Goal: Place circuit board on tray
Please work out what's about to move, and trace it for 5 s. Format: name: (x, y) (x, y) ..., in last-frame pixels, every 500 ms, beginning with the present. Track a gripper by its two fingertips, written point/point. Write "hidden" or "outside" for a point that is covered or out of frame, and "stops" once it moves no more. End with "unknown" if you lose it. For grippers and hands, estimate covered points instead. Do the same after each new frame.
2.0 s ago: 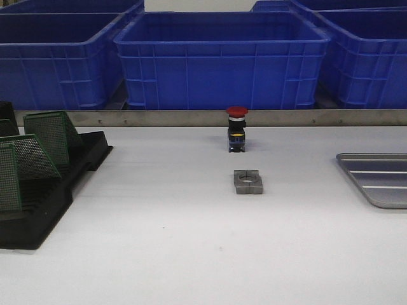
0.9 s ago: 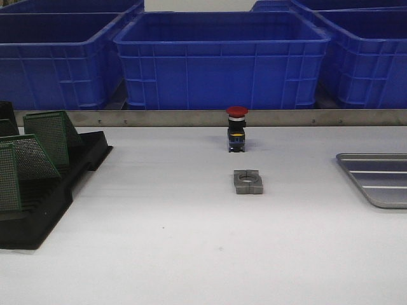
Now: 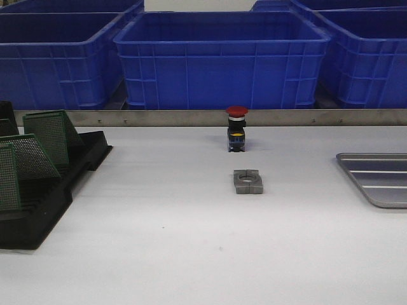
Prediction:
green perforated circuit board: hidden hidden hidden hidden hidden hidden (59, 45) (114, 105) (158, 144) (168, 151) (168, 150)
robot's left gripper: outside outside outside outside outside outside (57, 17)/(57, 16) (103, 87)/(103, 86) (159, 137)/(160, 137) (161, 135)/(161, 135) (161, 134)/(162, 134)

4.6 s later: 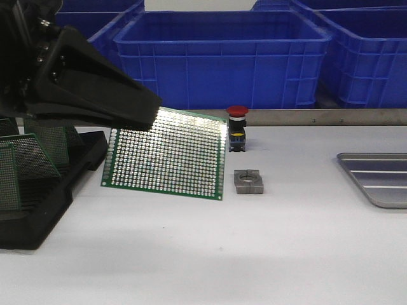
green perforated circuit board: (168, 151) (169, 150) (169, 150) (168, 150) (168, 150) (180, 147) (302, 126) (390, 142) (388, 156) (389, 167) (389, 179)
robot's left gripper: (161, 135)/(161, 135) (161, 134)/(162, 133) (162, 134)/(162, 133) (162, 134)/(162, 133) (162, 134)/(162, 133) (156, 147)/(169, 118) (106, 95)/(113, 61) stops
robot's right gripper: outside (396, 39)/outside (281, 89)/(299, 113) (210, 109)/(229, 131) (179, 115)/(191, 131) (185, 120)/(185, 121) (317, 109)/(317, 109) outside outside (392, 126)/outside outside

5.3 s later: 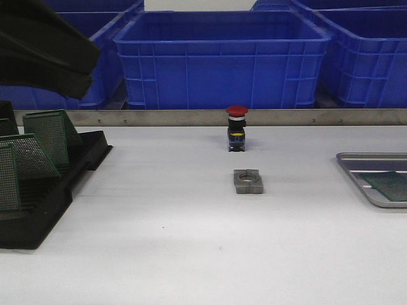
green perforated circuit board: (8, 178) (8, 178) (8, 178) (8, 178) (8, 178) (8, 178) (8, 178) (8, 178) (9, 170) (12, 120) (77, 59)
robot's left gripper: (92, 100)/(95, 81) outside outside outside outside outside outside outside outside outside (65, 52)/(65, 52)
robot's right gripper: outside outside outside outside outside outside outside outside outside outside (379, 2)/outside

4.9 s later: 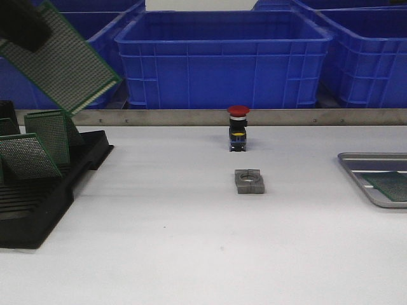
green perforated circuit board: (58, 58) (153, 62) (164, 61) (167, 62) (176, 63) (284, 75) (376, 109) (389, 165) (382, 172) (378, 175) (378, 175)
robot's left gripper: (44, 54)/(43, 55) (137, 53)/(136, 54) (155, 51)/(154, 52) (155, 51)/(155, 51) (166, 30)/(157, 50) (168, 10)/(165, 38) (168, 10)/(166, 37) (168, 10)/(166, 37) (168, 10)/(166, 37) (134, 18)/(135, 19) outside
robot's right gripper: outside (326, 42)/(347, 23) (220, 109)/(241, 90) (186, 106)/(195, 101) (191, 106)/(192, 106) (293, 111)/(293, 111) (406, 133)/(406, 133) (405, 166)/outside (391, 152)/outside outside (375, 36)/(375, 36)

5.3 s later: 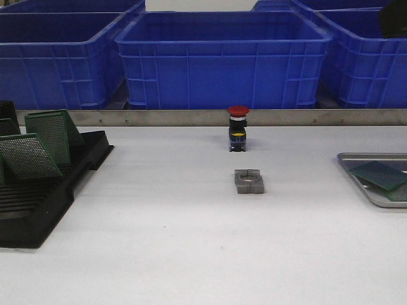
robot's right gripper: (384, 27)/(384, 27) outside outside outside outside outside outside outside outside outside outside

